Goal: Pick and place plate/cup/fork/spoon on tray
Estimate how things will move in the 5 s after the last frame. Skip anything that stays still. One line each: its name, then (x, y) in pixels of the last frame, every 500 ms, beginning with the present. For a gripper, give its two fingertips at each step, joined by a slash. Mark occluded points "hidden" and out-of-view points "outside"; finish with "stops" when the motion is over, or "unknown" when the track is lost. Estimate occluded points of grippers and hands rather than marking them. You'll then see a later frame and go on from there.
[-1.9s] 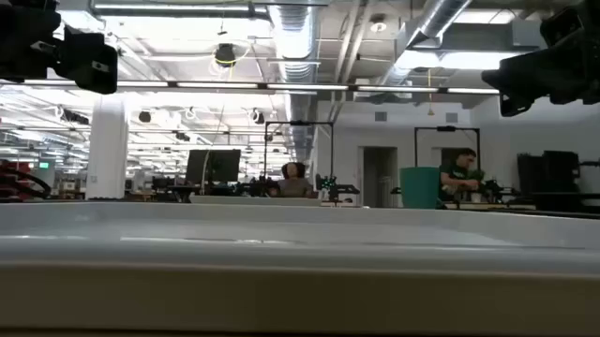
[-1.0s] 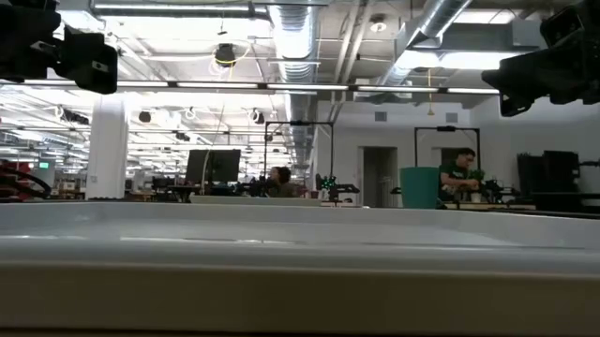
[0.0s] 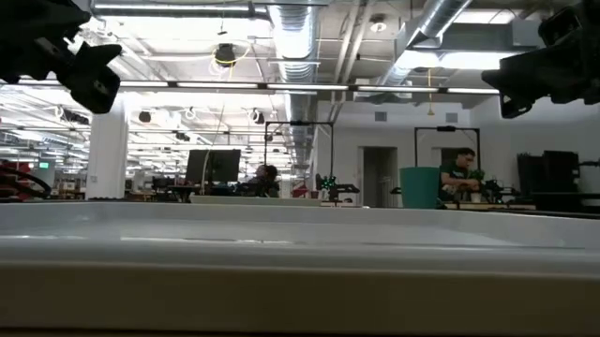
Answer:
robot's left gripper: (116, 49)/(87, 21) (142, 68)/(130, 42) (153, 77)/(152, 53) outside (175, 33)/(188, 22) (182, 93)/(197, 85) (186, 154)/(208, 152) (195, 190)/(219, 182) (191, 201)/(215, 194) (196, 203)/(208, 199) (200, 205)/(200, 205)
robot's right gripper: (502, 65)/(484, 80) (507, 6)/(487, 29) outside/(494, 2) (474, 39)/(471, 58) (466, 49)/(471, 62) (450, 66)/(460, 74) (451, 101)/(466, 110) (453, 104)/(469, 113) (453, 112)/(469, 121) (452, 117)/(467, 126) (452, 117)/(467, 125)

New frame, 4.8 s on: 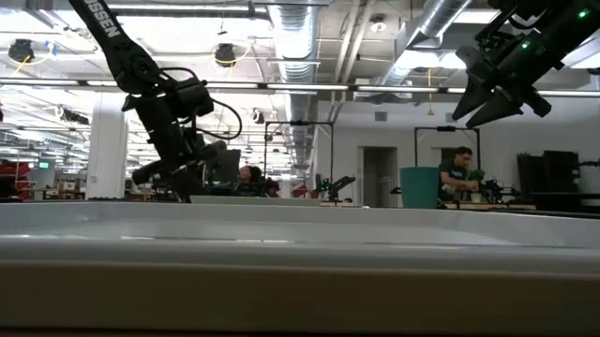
pale green plate: (255, 202) (257, 194) (258, 163) (251, 116) (210, 88) (135, 158) (110, 197) (107, 201) (107, 206) (117, 207) (122, 207)
robot's left gripper: (199, 202)/(202, 200) (203, 210)/(203, 210) (215, 171)/(215, 171) (198, 131)/(199, 131) (169, 119)/(169, 119) (123, 174)/(123, 174) (90, 197)/(90, 197) (72, 199)/(72, 199) (74, 199)/(77, 197) (84, 167)/(99, 149) (146, 107)/(165, 83)
robot's right gripper: (452, 117)/(467, 125) (453, 117)/(467, 125) (452, 117)/(467, 125) (451, 115)/(465, 124) (450, 115)/(465, 123) (450, 115)/(465, 124) (450, 115)/(465, 124) (450, 115)/(465, 124) (450, 115)/(465, 124) (451, 116)/(465, 124) (434, 131)/(450, 139)

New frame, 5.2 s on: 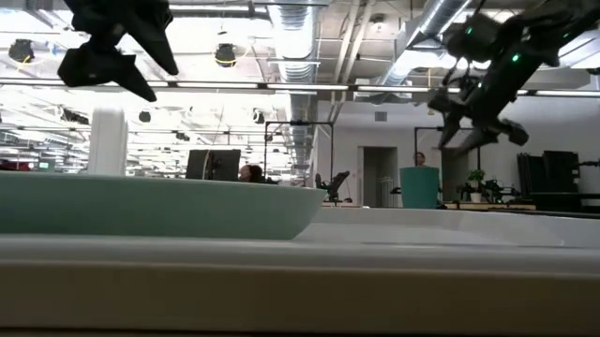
teal cup: (419, 191) (419, 191) (426, 186) (409, 160) (367, 130) (312, 160) (306, 178) (305, 181) stops
robot's left gripper: (157, 99)/(176, 76) (164, 102)/(182, 80) (167, 102)/(185, 81) (199, 85)/(216, 66) (205, 93)/(221, 73) (193, 102)/(209, 85) (192, 103)/(208, 85) (192, 103)/(208, 85) (193, 102)/(209, 85) (224, 97)/(240, 79) (274, 129)/(291, 120)
robot's right gripper: (437, 149)/(454, 156) (429, 168)/(445, 174) (436, 185)/(440, 186) (424, 160)/(424, 161) (372, 135)/(373, 135) (323, 159)/(324, 159) (316, 177)/(318, 177) (314, 177)/(320, 178) (308, 162)/(322, 166) (353, 65)/(364, 79) outside/(433, 10)

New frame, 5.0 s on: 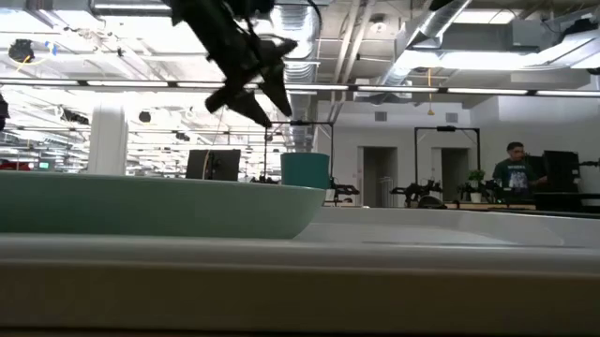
teal cup: (305, 183) (303, 183) (292, 181) (272, 135) (188, 89) (155, 126) (140, 152) (144, 163) (143, 169) (149, 170) (148, 170)
robot's left gripper: (274, 129)/(291, 120) (272, 168)/(289, 163) (282, 165)/(283, 164) (272, 106)/(272, 106) (177, 85)/(177, 85) (139, 121)/(139, 121) (139, 132)/(139, 132) (136, 148)/(136, 148) (141, 146)/(141, 146) (139, 154)/(139, 154) (141, 146)/(142, 146)
robot's right gripper: outside/(433, 10) outside/(439, 5) outside/(438, 7) outside/(439, 4) outside stops

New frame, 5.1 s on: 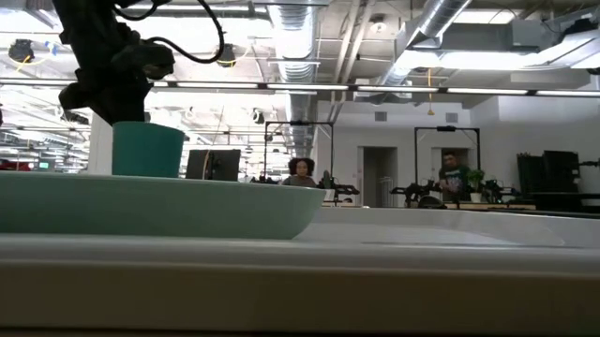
robot's left gripper: (141, 146)/(142, 146) (138, 151)/(139, 151) (140, 145)/(153, 140) (160, 104)/(176, 95) (246, 65)/(260, 53) (322, 144)/(338, 137) (350, 174)/(368, 172) (335, 191)/(361, 189) (323, 214)/(355, 212) (330, 217)/(342, 216) (336, 222)/(337, 222)
robot's right gripper: outside outside outside (433, 5)/(440, 15) (427, 67)/(438, 71) (449, 39)/(459, 48) (455, 26)/(464, 35) (461, 17)/(468, 28) stops

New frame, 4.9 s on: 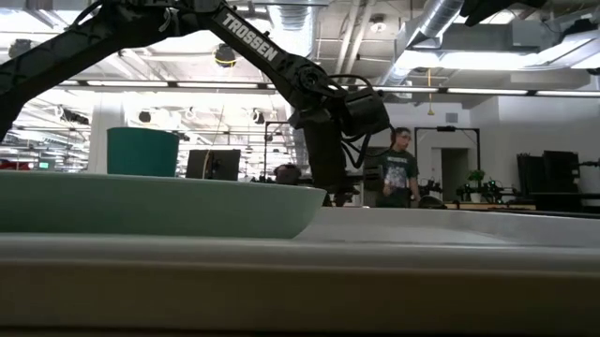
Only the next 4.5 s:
fork with orange handle: hidden hidden (357, 167) (385, 139) (407, 99) (412, 63) hidden hidden hidden (296, 19)
robot's left gripper: (335, 225)/(337, 225) (341, 206)/(341, 206) (348, 176)/(349, 176) (376, 144)/(376, 144) (431, 86)/(431, 86) (407, 49)/(407, 49) (493, 4)/(493, 4) outside outside outside
robot's right gripper: (462, 15)/(469, 25) (463, 15)/(469, 25) (463, 15)/(469, 25) (469, 12)/(475, 23) (480, 1)/(484, 14) outside/(486, 11) outside/(484, 11) (481, 1)/(485, 13) (477, 5)/(482, 17) (475, 5)/(481, 17)

